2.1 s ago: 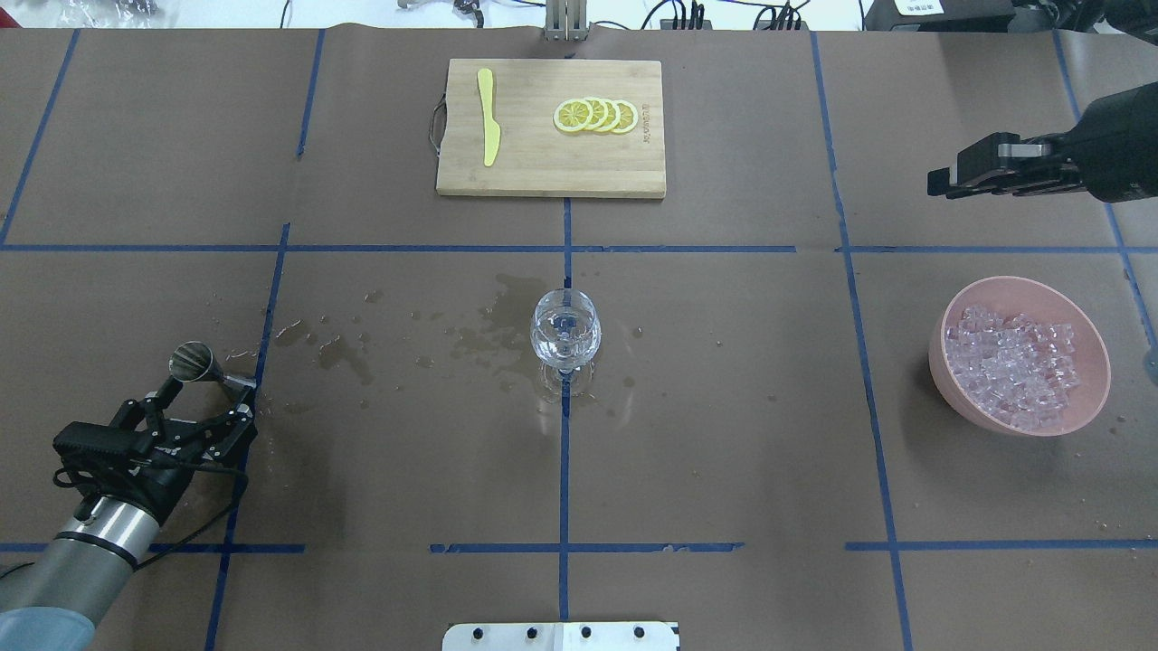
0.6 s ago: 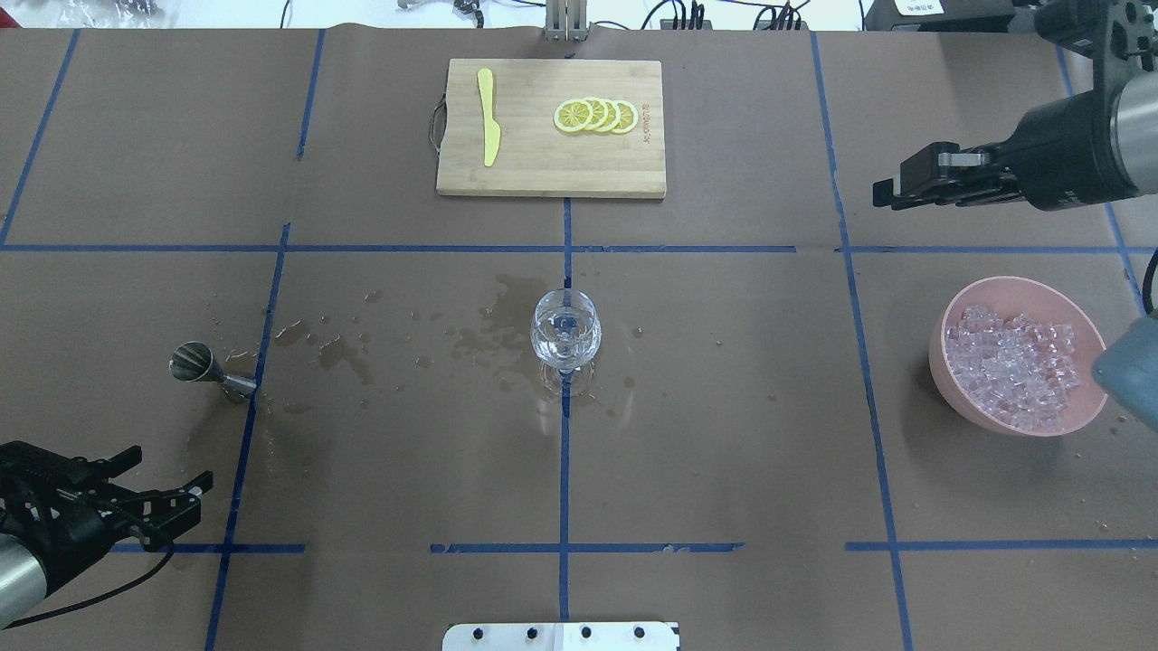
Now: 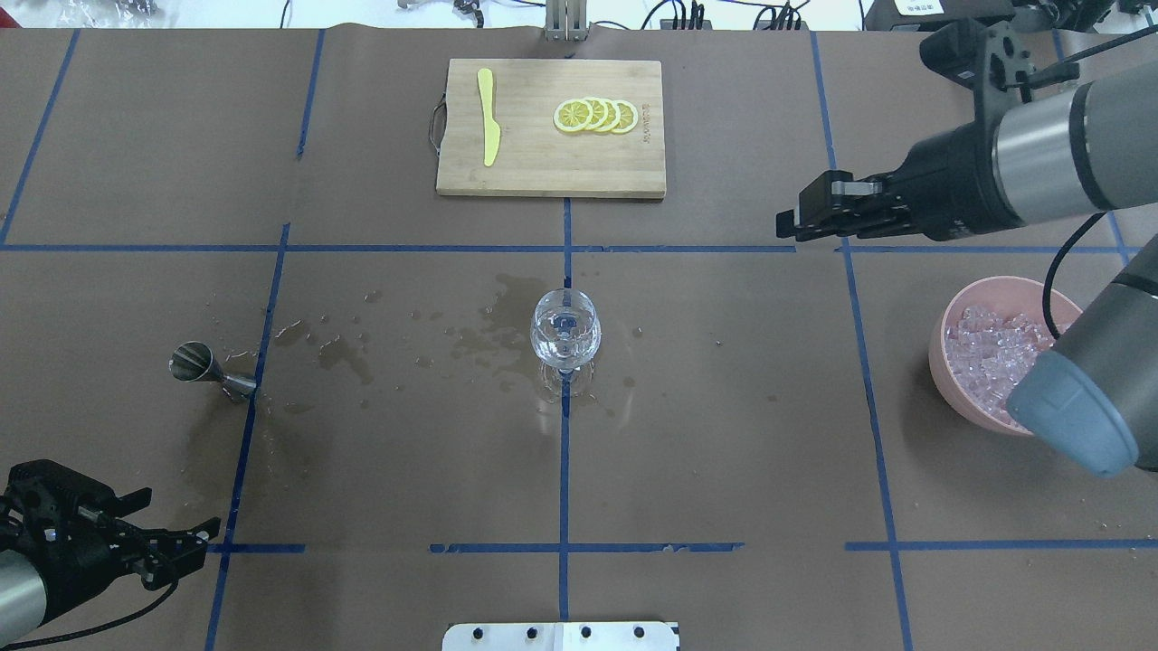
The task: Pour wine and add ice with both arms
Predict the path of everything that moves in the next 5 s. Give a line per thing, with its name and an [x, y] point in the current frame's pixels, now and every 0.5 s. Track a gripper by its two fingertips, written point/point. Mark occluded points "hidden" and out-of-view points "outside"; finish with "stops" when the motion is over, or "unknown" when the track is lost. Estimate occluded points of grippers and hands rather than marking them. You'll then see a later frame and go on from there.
clear ice cube: [780, 226] [722, 252] [666, 266] [610, 278] [559, 290] [561, 305] [562, 319] [564, 328] stops
robot's left gripper: [153, 496]/[217, 523] [151, 535]/[219, 568] [125, 523]/[196, 558] [88, 480]/[160, 519] [50, 442]/[123, 486] [10, 412]/[87, 460] outside/[73, 451] outside/[47, 428] outside/[39, 380] outside outside
robot's right gripper: [780, 226]/[795, 229] [720, 252]/[735, 254] [663, 265]/[679, 266] [605, 285]/[621, 286] [560, 299]/[577, 300] [542, 297]/[560, 297] [548, 299]/[565, 299] [536, 297]/[579, 298] [534, 292]/[616, 295] [619, 256]/[704, 264] [743, 229]/[824, 230]

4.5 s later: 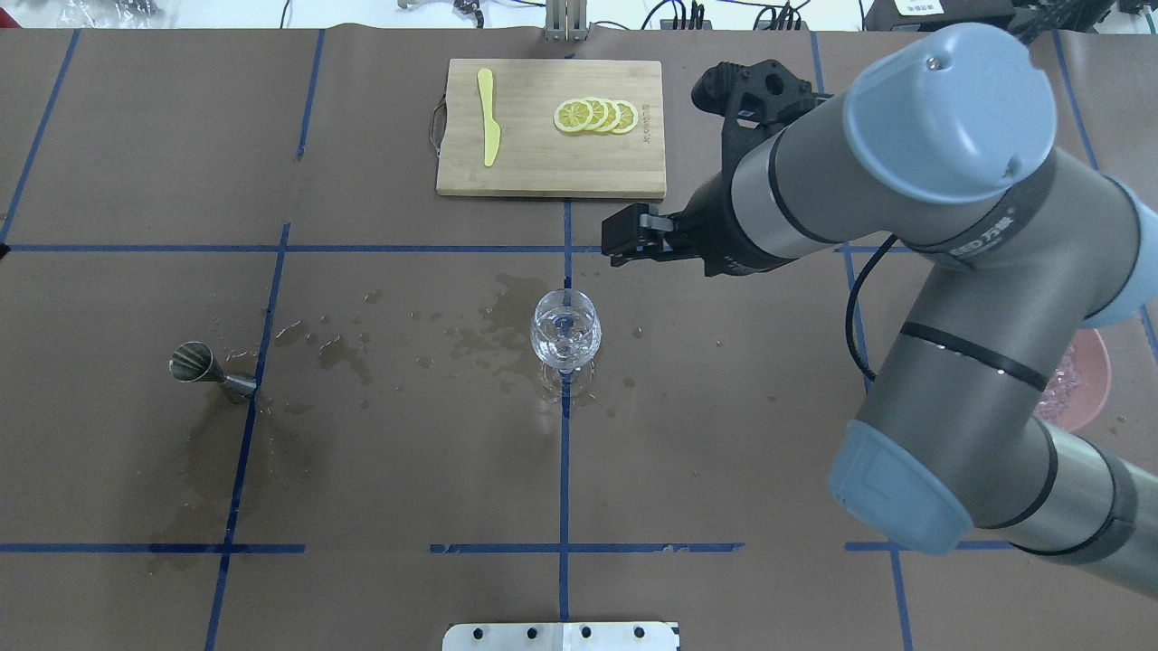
robot's right gripper: [616, 257]/[701, 266] [740, 229]/[821, 230] [895, 217]/[972, 203] [1060, 191]/[1133, 169] outside outside outside outside outside stops

